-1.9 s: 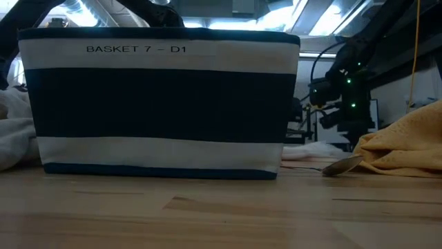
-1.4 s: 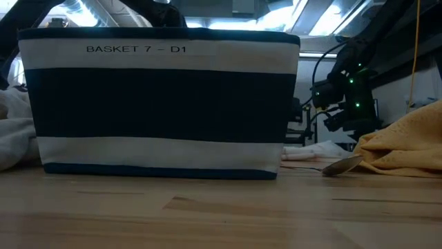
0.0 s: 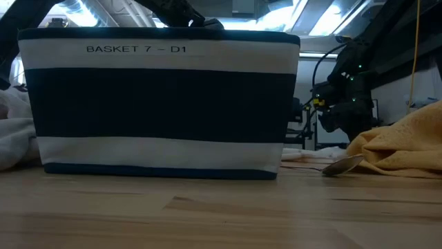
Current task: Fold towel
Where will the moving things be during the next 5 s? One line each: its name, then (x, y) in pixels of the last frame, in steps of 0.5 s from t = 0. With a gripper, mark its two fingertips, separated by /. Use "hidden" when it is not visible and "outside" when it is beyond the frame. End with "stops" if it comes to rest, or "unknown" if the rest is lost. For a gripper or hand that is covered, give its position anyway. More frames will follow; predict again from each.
navy and white striped basket: (160, 102) (160, 102) (160, 102) (131, 95) (125, 93) (131, 94) (131, 102) (140, 117) (143, 122) stops
white towel with red checks: (289, 153) (286, 151) (285, 151) (285, 151) (285, 151) (285, 151) (285, 151) (283, 151) (282, 151) (279, 152) (278, 154)
spoon with orange and white handle: (323, 167) (323, 167) (323, 167) (323, 167) (323, 167) (323, 167) (323, 167) (323, 167) (323, 167) (320, 167) (311, 168)
robot's left gripper: (220, 105)/(223, 104) (241, 95)/(243, 94) (267, 90)/(269, 88) (245, 100)/(247, 98) (252, 76)/(256, 74) (181, 69)/(184, 65) (156, 123)/(160, 126) (148, 121)/(151, 125) (142, 120)/(144, 124) (158, 88)/(161, 90) (177, 77)/(180, 77)
robot's right gripper: (362, 161)/(367, 165) (334, 143)/(338, 146) (343, 141)/(346, 140) (350, 142)/(353, 141) (334, 141)/(337, 141) (334, 141)/(338, 141) (333, 140)/(337, 141) (331, 140)/(335, 140) (331, 148)/(336, 148) (319, 162)/(324, 163) (289, 143)/(291, 149)

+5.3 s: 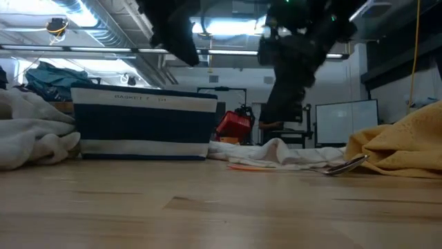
white towel with red checks: (278, 154) (278, 154) (278, 154) (278, 154) (278, 154) (280, 155) (287, 157) (297, 158) (261, 156) (260, 156) (251, 162)
spoon with orange and white handle: (303, 168) (303, 168) (303, 168) (303, 168) (303, 168) (303, 170) (306, 176) (308, 180) (314, 182) (320, 183) (318, 187)
robot's left gripper: (195, 64)/(198, 63) (196, 8)/(198, 6) (161, 10)/(163, 5) (220, 54)/(223, 49) (274, 93)/(279, 91) (275, 142)/(282, 141) (265, 178)/(272, 177) (223, 207)/(227, 208) (153, 177)/(151, 179) (186, 123)/(184, 119) (207, 113)/(206, 109)
robot's right gripper: (267, 111)/(269, 116) (299, 21)/(300, 22) (370, 16)/(370, 20) (329, 64)/(329, 70) (327, 130)/(330, 131) (325, 141)/(329, 142) (324, 141)/(327, 143) (333, 143)/(332, 146) (325, 95)/(320, 106) (344, 27)/(332, 46) (314, 105)/(315, 115)

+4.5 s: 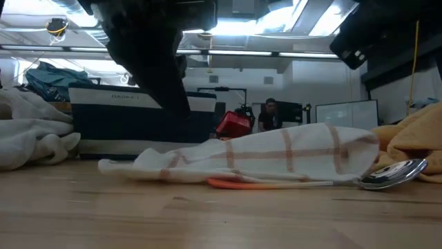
white towel with red checks: (260, 156) (251, 162) (243, 167) (253, 169) (253, 169) (253, 169) (253, 169) (253, 170) (254, 171) (256, 173) (245, 137)
spoon with orange and white handle: (320, 183) (318, 187) (316, 191) (328, 209) (328, 209) (328, 209) (328, 209) (328, 209) (328, 209) (328, 209) (324, 215)
robot's left gripper: (186, 123)/(184, 119) (207, 113)/(206, 109) (198, 120)/(196, 120) (187, 79)/(182, 74) (124, 95)/(109, 89) (135, 97)/(93, 87) (137, 98)/(92, 91) (127, 143)/(78, 148) (128, 171)/(78, 183) (132, 175)/(107, 183) (103, 150)/(101, 150)
robot's right gripper: (344, 27)/(332, 46) (314, 105)/(315, 115) (325, 161)/(324, 171) (335, 47)/(329, 73) (398, 37)/(371, 74) outside/(393, 71) outside/(369, 134) (437, 144)/(350, 142) (430, 213)/(347, 183) (410, 218)/(364, 200) (401, 168)/(397, 168)

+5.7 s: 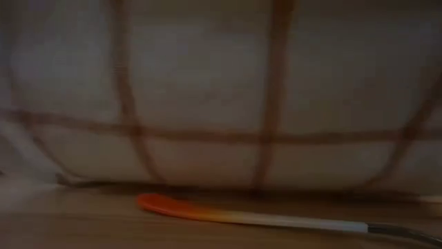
white towel with red checks: (231, 86) (260, 125) (275, 147) (278, 154) (278, 160) (268, 160) (259, 160) stops
robot's left gripper: outside (179, 80)/(179, 80) (194, 115)/(194, 115) (193, 126)/(195, 129) (212, 114)/(218, 114) (194, 107)/(190, 102) (186, 136)/(185, 137) (208, 130)/(212, 132) (221, 71)/(223, 66) (152, 90)/(139, 85) (139, 119)/(105, 124)
robot's right gripper: outside (393, 87)/(393, 87) (335, 114)/(334, 113) (334, 136)/(332, 126) (338, 141)/(338, 128) (323, 148)/(317, 147) (307, 144)/(307, 136) (301, 138)/(305, 126) (307, 118)/(310, 119) (330, 97)/(319, 110) (344, 154)/(339, 153)

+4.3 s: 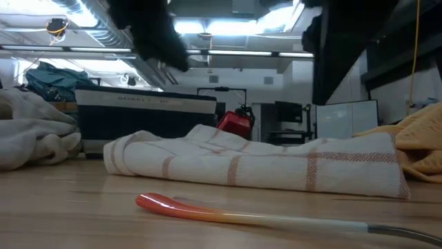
white towel with red checks: (257, 162) (257, 162) (255, 163) (246, 166) (233, 147) (221, 97) (256, 93) (267, 89) (269, 105) (304, 114) (304, 154)
robot's left gripper: (185, 70)/(183, 60) (139, 107)/(111, 108) (134, 158)/(98, 170) (135, 170)/(113, 180) (31, 160)/(27, 161) (38, 33)/(37, 33) (137, 69)/(137, 69) (26, 39)/(25, 38) (66, 21)/(66, 20) (145, 58)/(144, 58) (183, 115)/(182, 115)
robot's right gripper: (323, 89)/(318, 103) (348, 147)/(338, 153) (343, 182)/(339, 173) (311, 197)/(314, 194) (246, 87)/(248, 89) outside (332, 16)/(333, 17) outside outside outside (410, 96)/(410, 96)

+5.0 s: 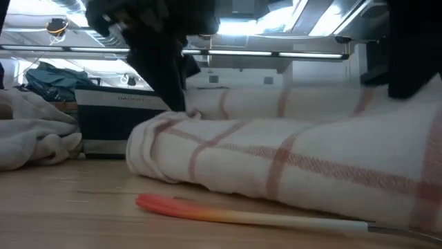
white towel with red checks: (304, 154) (293, 155) (282, 156) (278, 157) (279, 158) (272, 165) (273, 166) (272, 171) stops
robot's left gripper: (183, 115)/(182, 115) (192, 133)/(188, 135) (199, 121)/(196, 124) (184, 86)/(177, 86) (189, 119)/(181, 122) (178, 154)/(173, 158) (221, 103)/(220, 104) (214, 152)/(213, 157) (221, 97)/(221, 97) outside outside
robot's right gripper: (410, 96)/(410, 96) (382, 129)/(399, 124) (350, 112)/(378, 114) (312, 80)/(343, 96) (326, 148)/(353, 151) (327, 179)/(354, 179) (320, 177)/(350, 180) (319, 177)/(349, 179) (295, 139)/(326, 148) (256, 75)/(285, 90) (238, 93)/(261, 99)

